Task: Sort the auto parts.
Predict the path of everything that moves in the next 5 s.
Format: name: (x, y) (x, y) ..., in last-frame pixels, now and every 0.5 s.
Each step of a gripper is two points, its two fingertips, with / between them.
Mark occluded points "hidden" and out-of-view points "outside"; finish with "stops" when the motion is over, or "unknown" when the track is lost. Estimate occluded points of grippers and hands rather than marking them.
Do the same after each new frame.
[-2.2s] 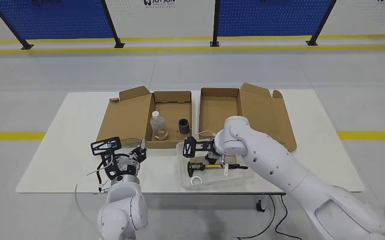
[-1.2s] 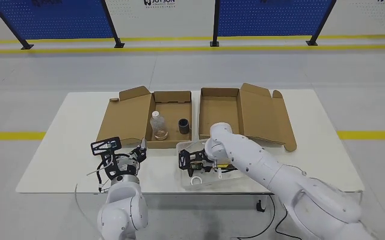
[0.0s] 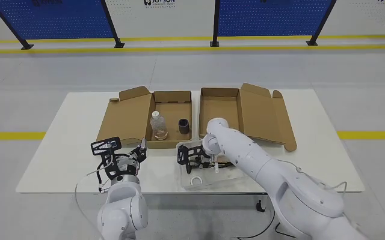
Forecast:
black and yellow caliper: (212, 166) (211, 165) (209, 162) (212, 154) (216, 136) (221, 118) (233, 103) (238, 101) (237, 106) (238, 108) (237, 113)
robot's right gripper: (201, 166)/(201, 159) (200, 165)/(200, 158) (198, 162)/(198, 155) (202, 152)/(204, 144) (202, 144)/(204, 137) (211, 119)/(215, 114) (233, 94)/(239, 91) (237, 94)/(243, 93) (236, 99)/(242, 99) (237, 102)/(243, 102) (237, 103)/(248, 103)

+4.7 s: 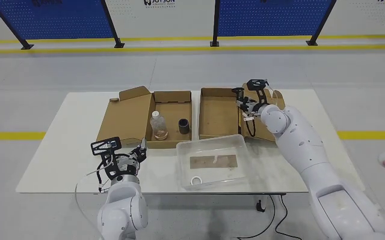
robot's right gripper: (237, 102)/(245, 102) (237, 104)/(248, 103) (223, 104)/(239, 95) (209, 136)/(221, 114) (203, 168)/(211, 137) (197, 178)/(206, 150) (197, 177)/(206, 150) (192, 183)/(206, 155) (194, 182)/(209, 158) (197, 182)/(210, 163) (199, 178)/(207, 165)

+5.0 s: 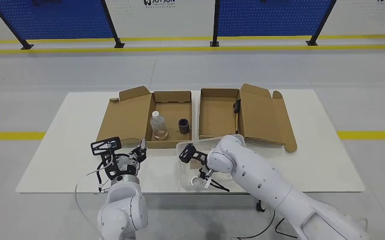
white plastic ring: (196, 181) (196, 181) (196, 181) (193, 170) (191, 165) (191, 163) (207, 148) (223, 134) (232, 128) (230, 132) (229, 135)
robot's right gripper: (199, 178)/(207, 165) (195, 181)/(202, 170) (198, 179)/(200, 175) (195, 166)/(196, 165) (192, 155)/(193, 154) (191, 159)/(191, 159) (210, 127)/(211, 127) (234, 117)/(235, 117) (237, 127)/(238, 127) (231, 129)/(238, 127) (221, 121)/(242, 117)

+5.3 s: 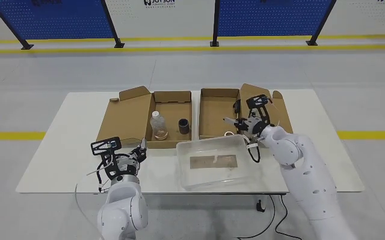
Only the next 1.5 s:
robot's right gripper: (225, 119)/(250, 112) (235, 138)/(263, 125) (237, 147)/(264, 133) (237, 147)/(264, 133)

